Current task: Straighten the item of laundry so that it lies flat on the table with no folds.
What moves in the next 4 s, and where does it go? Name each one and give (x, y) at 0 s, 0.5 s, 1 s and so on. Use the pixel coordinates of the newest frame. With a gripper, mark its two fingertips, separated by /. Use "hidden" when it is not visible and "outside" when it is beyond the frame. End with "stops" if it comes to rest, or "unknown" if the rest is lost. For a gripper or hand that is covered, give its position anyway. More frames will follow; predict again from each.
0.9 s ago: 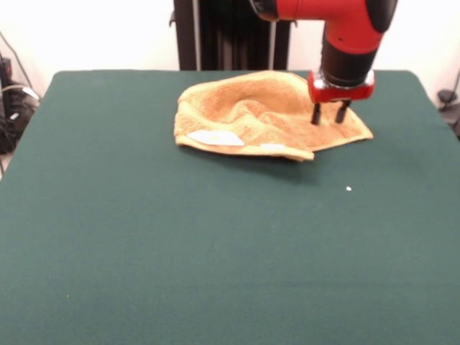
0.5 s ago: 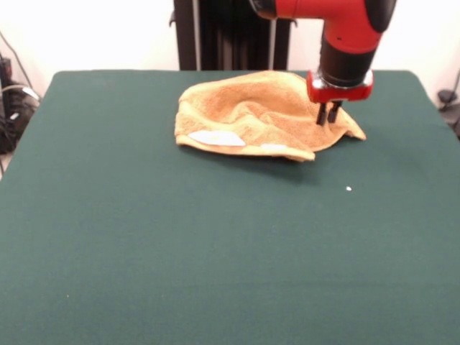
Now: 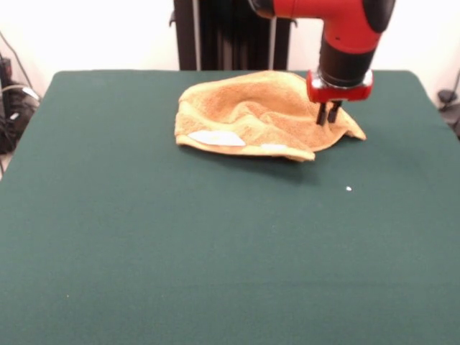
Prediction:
orange towel: (264, 117) (265, 117) (267, 117) (268, 117) (285, 118) (320, 120) (344, 119) (353, 118) (354, 119)
gripper: (329, 125)/(329, 125) (330, 125)/(330, 125) (332, 125)/(332, 125) (333, 125)/(333, 125) (350, 124)/(350, 124) (399, 118)/(399, 118) (430, 115)/(430, 115) (431, 116)/(431, 116) (453, 114)/(429, 116)

